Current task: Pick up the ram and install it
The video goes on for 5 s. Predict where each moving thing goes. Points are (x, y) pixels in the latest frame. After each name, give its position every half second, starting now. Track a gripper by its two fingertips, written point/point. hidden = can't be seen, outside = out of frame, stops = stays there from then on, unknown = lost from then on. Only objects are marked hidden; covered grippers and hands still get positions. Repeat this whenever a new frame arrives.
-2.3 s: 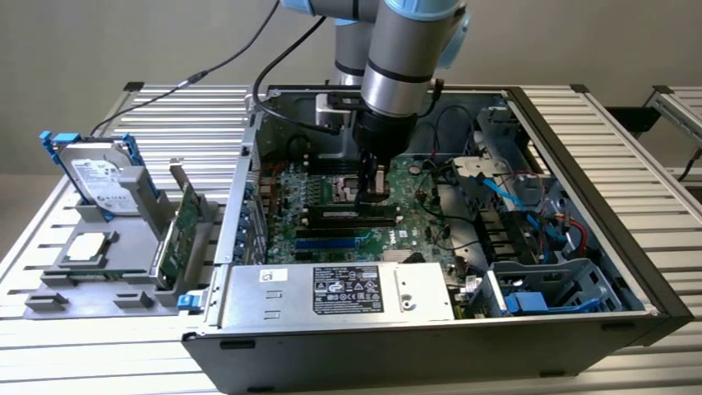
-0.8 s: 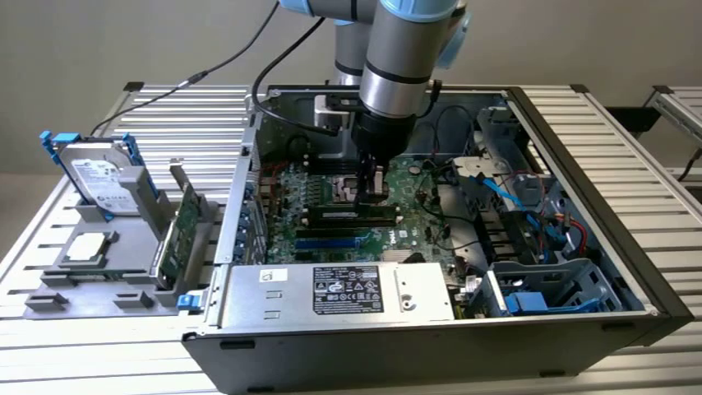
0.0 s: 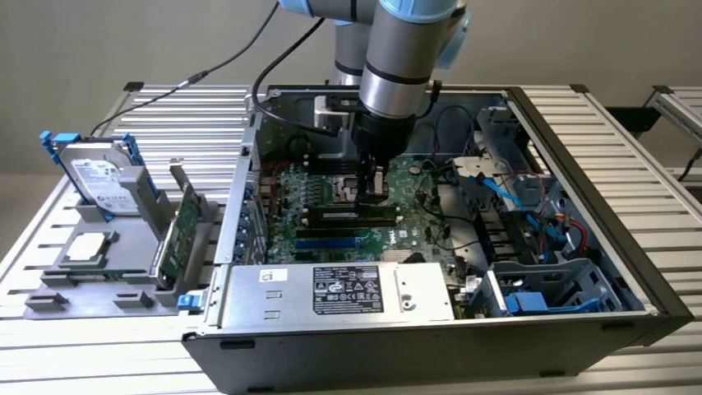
gripper: (361, 209)/(361, 211) (361, 210)/(361, 211) (361, 210)/(361, 211) (360, 210)/(361, 212) (360, 211)/(361, 212) (360, 211)/(360, 213) (360, 211)/(360, 213) (360, 208)/(361, 216) (360, 197)/(362, 213) stops

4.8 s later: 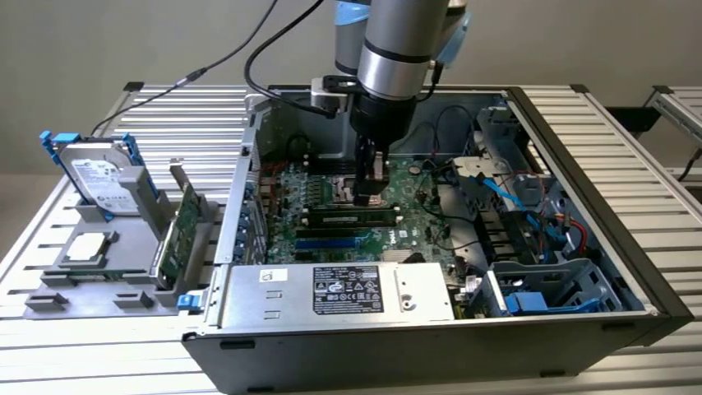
gripper: (359, 194)/(360, 205) (359, 199)/(360, 200) (359, 199)/(360, 199) (359, 199)/(360, 199) (356, 199)/(356, 200) (354, 201)/(354, 202) (355, 204)/(355, 204) (354, 207)/(354, 207) (355, 209)/(355, 210) stops

